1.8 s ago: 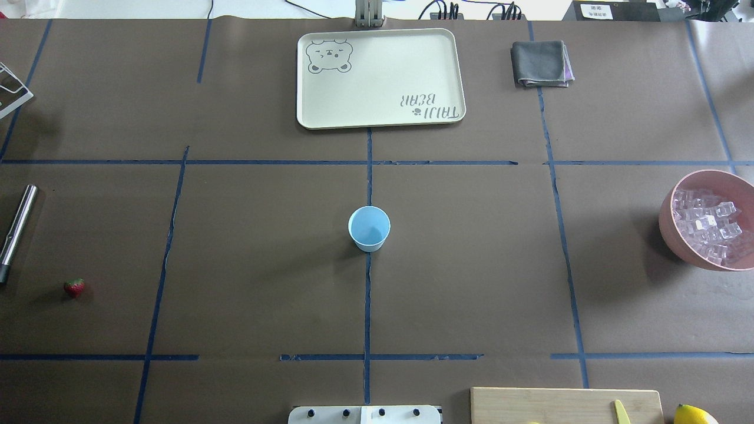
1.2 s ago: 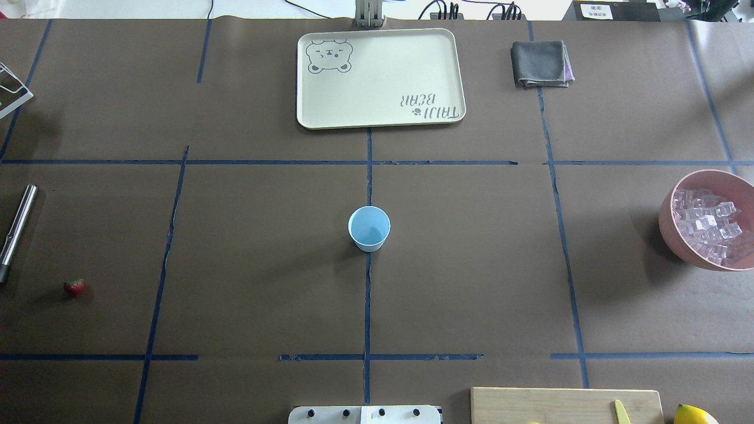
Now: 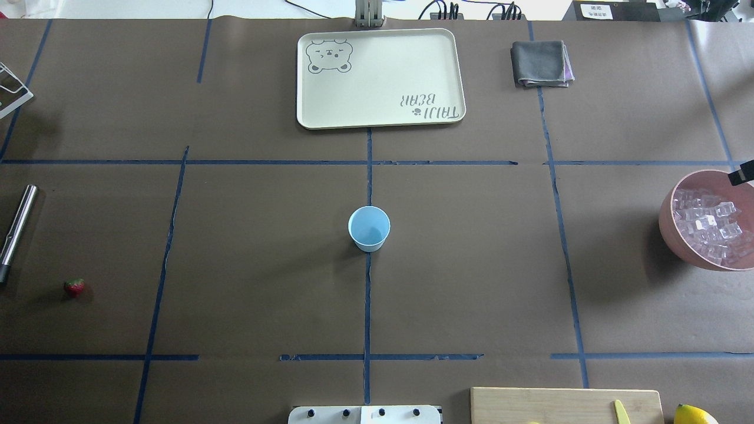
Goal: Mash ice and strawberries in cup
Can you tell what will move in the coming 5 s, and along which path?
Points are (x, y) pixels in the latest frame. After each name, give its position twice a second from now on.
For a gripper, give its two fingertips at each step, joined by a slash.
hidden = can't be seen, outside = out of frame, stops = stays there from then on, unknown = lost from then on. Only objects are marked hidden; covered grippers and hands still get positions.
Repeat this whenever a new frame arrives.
robot's right gripper: (728, 182)/outside (698, 196)/(740, 188) (685, 211)/(726, 202) (680, 218)/(720, 208) (684, 222)/(719, 214) (686, 225)/(716, 217) (685, 228)/(711, 222) (687, 230)/(709, 224) (690, 230)/(709, 225) (694, 228)/(704, 226) (686, 214)/(696, 211)

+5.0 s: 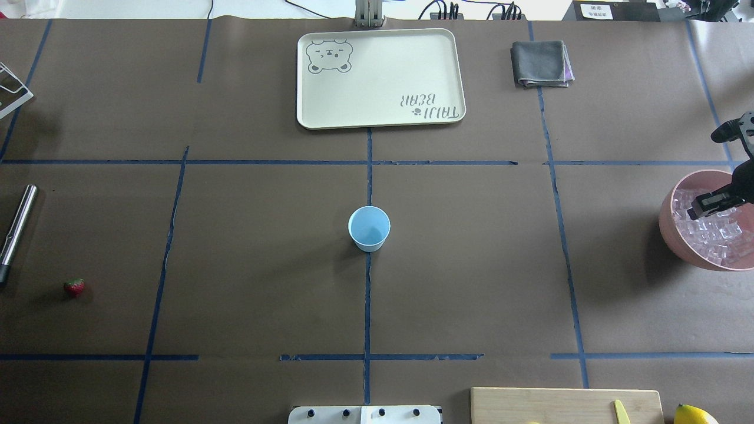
clear ice cube: (693, 213) (648, 180) (542, 180) (458, 185) (422, 190) (415, 195) (403, 204) hidden hidden hidden (365, 234)
robot's right gripper: (686, 214)/(696, 211) (648, 184)/(658, 181) (539, 181)/(550, 179) (452, 192)/(463, 192) (427, 196)/(439, 196) (424, 197)/(436, 196) (399, 215)/(411, 214) (365, 224)/(377, 223) stops

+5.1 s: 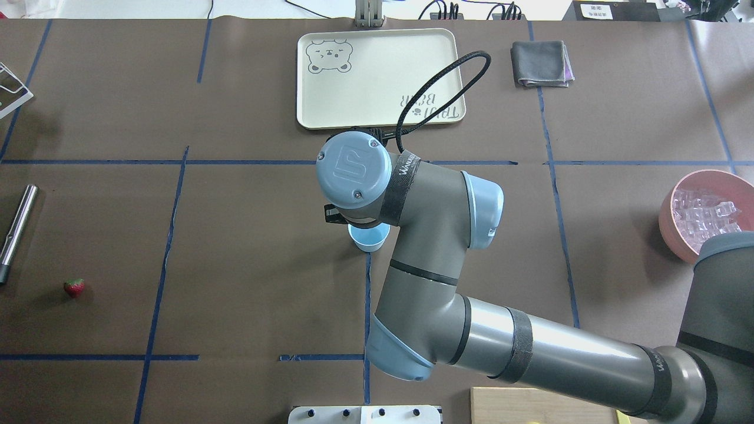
robot's right gripper: (363, 221)/(374, 219) (354, 225)/(387, 220) (360, 213)/(401, 209) (452, 190)/(494, 181) (556, 183)/(604, 167) (646, 181)/(693, 161) (685, 202)/(727, 184) (703, 216)/(746, 202) (708, 223)/(751, 209) (704, 233)/(744, 219) (708, 240)/(745, 226)

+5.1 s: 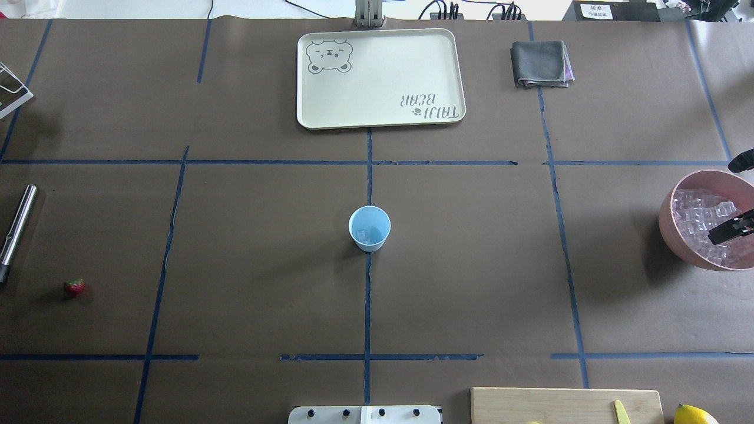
clear ice cube: (727, 233) (724, 235) (724, 234) (705, 211) (670, 183) (575, 165) (505, 169) (375, 188) (370, 216) (369, 230) (370, 234)
robot's right gripper: (709, 241)/(746, 227) (712, 242)/(743, 230) (718, 238)/(729, 234) (717, 228)/(727, 224) (671, 188)/(681, 184) (550, 170)/(562, 168) (446, 176)/(458, 175) (368, 192)/(380, 193) (358, 220)/(370, 220) (363, 231)/(374, 231) (350, 231)/(385, 230)

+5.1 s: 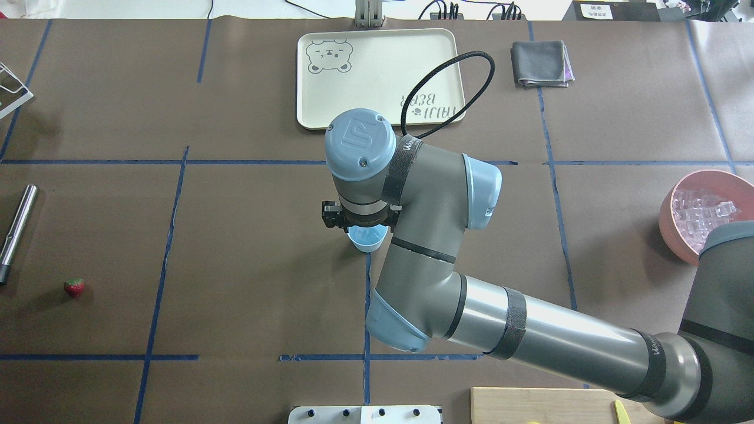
clear ice cube: (725, 210) (725, 210) (725, 210) (725, 210) (725, 210) (725, 210) (722, 212) (720, 213) (718, 212) (719, 207) (651, 177)
robot's right gripper: (347, 230)/(388, 229) (354, 210)/(402, 211) (468, 175)/(516, 169) (607, 169)/(654, 156) (675, 199)/(718, 184) (696, 213)/(734, 199) (706, 219)/(740, 205) (708, 220)/(736, 208) (709, 216)/(727, 209) (713, 211)/(723, 207) (675, 170)/(686, 166)

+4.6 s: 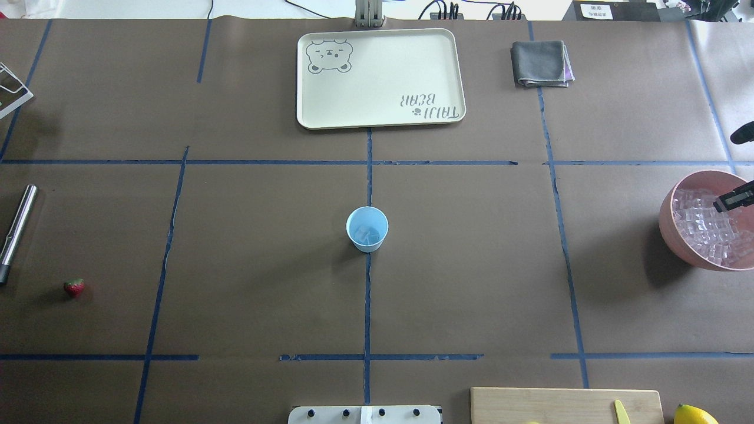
clear ice cube: (720, 206) (636, 172) (538, 156) (438, 183) (391, 206) (379, 218) (368, 229) stops
robot's right gripper: (712, 208)/(722, 204) (660, 161)/(671, 157) (530, 157)/(541, 155) (411, 187)/(423, 186) (371, 220)/(382, 219) (359, 225)/(370, 225) (348, 225)/(379, 224) (344, 212)/(393, 212) (413, 161)/(462, 159) (555, 115)/(600, 103) (694, 115)/(734, 96)

